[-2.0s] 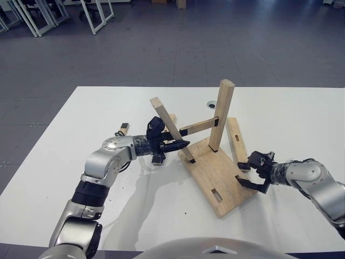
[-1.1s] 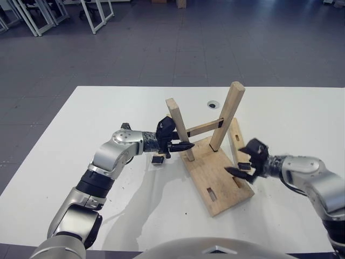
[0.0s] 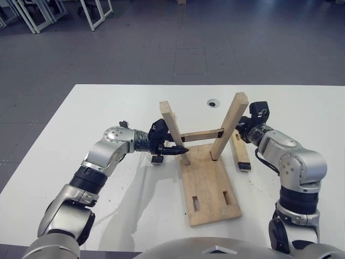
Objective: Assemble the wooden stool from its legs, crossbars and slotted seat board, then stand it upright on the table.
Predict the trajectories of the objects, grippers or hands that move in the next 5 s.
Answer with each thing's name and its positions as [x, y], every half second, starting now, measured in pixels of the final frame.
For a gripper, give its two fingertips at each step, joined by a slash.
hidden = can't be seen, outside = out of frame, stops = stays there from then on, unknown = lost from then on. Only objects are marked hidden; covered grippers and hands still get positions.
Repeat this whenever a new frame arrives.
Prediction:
slotted wooden seat board: [209, 183] [212, 191] [213, 187] [212, 187] [212, 187] [212, 187] [212, 187] [208, 172] [202, 157] stops
wooden stool leg: [175, 133] [181, 138] [184, 133] [185, 132] [185, 132] [185, 132] [185, 132] [179, 122] [171, 110] stops
wooden stool leg: [229, 126] [239, 135] [240, 132] [241, 133] [241, 133] [240, 132] [241, 133] [231, 116] [218, 102] [215, 101] [215, 101]
wooden crossbar with black ends: [202, 135] [209, 142] [211, 139] [212, 138] [212, 138] [212, 138] [212, 138] [204, 125] [194, 112] stops
left gripper: [189, 150]/[184, 139] [194, 156]/[190, 144] [196, 152]/[192, 140] [188, 163]/[187, 149] [165, 145]/[162, 127] [221, 44]/[196, 42] [217, 70]/[195, 71] outside outside [121, 124]/[98, 124] [127, 141]/[106, 140]
right gripper: [233, 124]/[245, 119] [234, 141]/[241, 134] [233, 182]/[234, 172] [215, 188]/[216, 180] [212, 180]/[213, 172] [210, 178]/[211, 169] [209, 177]/[211, 168] [202, 159]/[203, 152] [198, 136]/[201, 130] [207, 130]/[212, 123] [207, 129]/[214, 122]

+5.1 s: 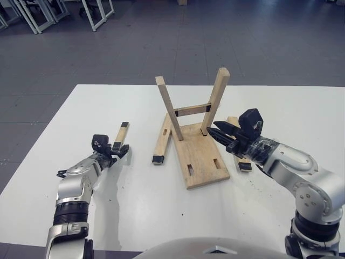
wooden crossbar with black ends: [121, 137] [135, 125] [149, 114] [173, 112] [176, 110] [187, 113] [208, 114] [257, 116] [244, 125] [246, 127] [250, 132]
left gripper: [128, 145]/[108, 144] [139, 139]/[123, 136] [150, 132]/[138, 128] [171, 131]/[160, 126] [174, 129]/[164, 124] [179, 133]/[169, 127] [182, 138]/[168, 128] [168, 133]/[149, 128] stops
right gripper: [206, 128]/[213, 122] [203, 120]/[209, 116] [199, 112]/[205, 110] [187, 107]/[194, 106] [181, 104]/[188, 103] [180, 95]/[187, 95] [206, 93]/[214, 92] [256, 97]/[265, 94] [243, 107]/[251, 105] [245, 111]/[253, 110] [250, 117]/[256, 117]

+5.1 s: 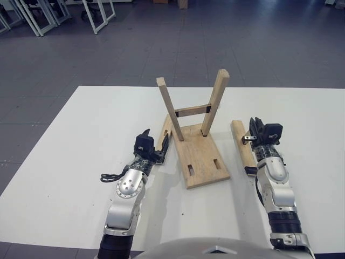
wooden crossbar with black ends: [251, 133] [253, 133] [256, 137] [256, 137] [256, 137] [256, 137] [256, 137] [256, 137] [256, 135] [267, 117] [264, 94]
wooden stool leg: [244, 147] [247, 149] [250, 154] [250, 154] [250, 154] [250, 154] [250, 154] [250, 154] [251, 152] [250, 132] [226, 109]
left gripper: [168, 133]/[149, 129] [168, 133]/[150, 129] [168, 133]/[150, 129] [169, 133]/[151, 129] [171, 133]/[152, 129] [171, 132]/[153, 127] [170, 134]/[151, 129] [168, 137]/[149, 132] [168, 136]/[149, 131] [174, 138]/[162, 132] [188, 140]/[185, 134]
right gripper: [251, 118]/[257, 118] [251, 120]/[259, 118] [255, 126]/[270, 122] [258, 109]/[278, 109] [257, 95]/[277, 95] [252, 99]/[271, 101] [248, 132]/[269, 135] [245, 172]/[268, 175] [249, 168]/[267, 167] [251, 152]/[266, 150] [238, 143]/[249, 139]

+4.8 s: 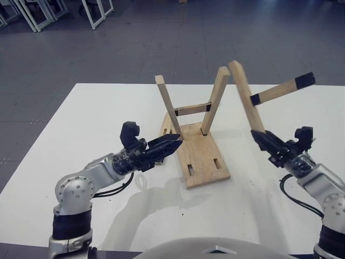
wooden stool leg: [215, 101] [215, 101] [215, 101] [215, 101] [215, 101] [214, 100] [213, 98] [214, 99] [217, 103] [221, 107] [221, 110]
wooden crossbar with black ends: [282, 90] [236, 101] [220, 109] [215, 108] [206, 98] [203, 113] [201, 128] [200, 140] [199, 148] [198, 156] [200, 163]
wooden stool leg: [249, 103] [192, 119] [181, 129] [179, 128] [175, 123] [174, 131] [172, 139] [170, 145] [167, 150] [165, 155] [165, 161]
left gripper: [182, 141]/[180, 135] [197, 137]/[192, 134] [200, 149]/[196, 143] [204, 143]/[205, 138] [197, 132]/[197, 128] [194, 142]/[191, 136] [191, 151]/[186, 144] [188, 159]/[182, 150] [185, 165]/[181, 153] [182, 170]/[180, 156] [181, 179]/[180, 161]
right gripper: [251, 131]/[265, 131] [218, 162]/[226, 152] [208, 168]/[216, 156] [208, 169]/[216, 156] [216, 175]/[221, 157] [220, 169]/[228, 153] [224, 162]/[236, 149] [224, 159]/[237, 147] [220, 162]/[230, 146] [215, 165]/[223, 145] [210, 171]/[216, 148]

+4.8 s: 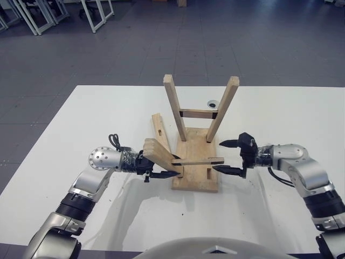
slotted wooden seat board: [196, 159] [197, 162] [197, 163] [200, 164] [201, 165] [201, 165] [202, 160] [205, 150] [207, 144] stops
wooden stool leg: [175, 107] [171, 112] [170, 113] [169, 116] [168, 117] [168, 117] [171, 113] [177, 103] [181, 97] stops
wooden stool leg: [223, 110] [219, 110] [218, 111] [216, 110] [216, 110] [216, 110] [217, 107] [222, 99] [224, 95] stops
wooden crossbar with black ends: [198, 114] [194, 117] [194, 117] [192, 118] [192, 119] [192, 119] [194, 115] [199, 106] [203, 101] stops
wooden crossbar with black ends: [197, 161] [204, 165] [205, 166] [213, 167] [216, 167] [216, 166] [216, 161] [216, 148] [216, 140] stops
wooden stool leg: [163, 158] [169, 166] [170, 168] [180, 172] [184, 173] [186, 173] [187, 167] [187, 150] [187, 140] stops
left gripper: [181, 173]/[180, 158] [181, 187]/[181, 166] [166, 177]/[165, 154] [166, 118]/[157, 99] [178, 98]/[166, 82] [190, 94]/[177, 80] [202, 86]/[188, 76] [215, 71]/[196, 68] [226, 77]/[206, 74] [223, 96]/[206, 86] [194, 94]/[177, 86]
right gripper: [212, 167]/[219, 144] [207, 178]/[212, 154] [205, 176]/[215, 155] [212, 172]/[225, 155] [216, 172]/[233, 157] [219, 174]/[239, 161] [220, 170]/[241, 158] [219, 158]/[237, 147] [218, 151]/[235, 140] stops

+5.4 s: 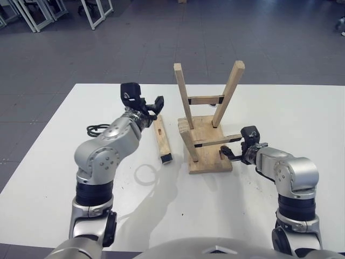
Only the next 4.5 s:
wooden stool leg: [162, 138] [162, 138] [161, 138] [161, 138] [159, 137] [140, 98] [153, 43] [217, 48] [228, 50] [227, 50]
left gripper: [161, 97]/[138, 97] [165, 124]/[146, 125] [168, 137]/[151, 138] [168, 137]/[152, 138] [166, 142]/[153, 143] [147, 106]/[135, 108] [157, 58]/[144, 58] [210, 72]/[198, 63] [214, 81]/[203, 70] [213, 81]/[202, 70]
right gripper: [222, 147]/[241, 138] [221, 146]/[240, 137] [220, 146]/[240, 137] [220, 146]/[239, 138] [221, 146]/[242, 140] [239, 113]/[258, 112] [248, 52]/[253, 58] [218, 38]/[212, 48] [206, 51]/[201, 55] [205, 52]/[202, 55]

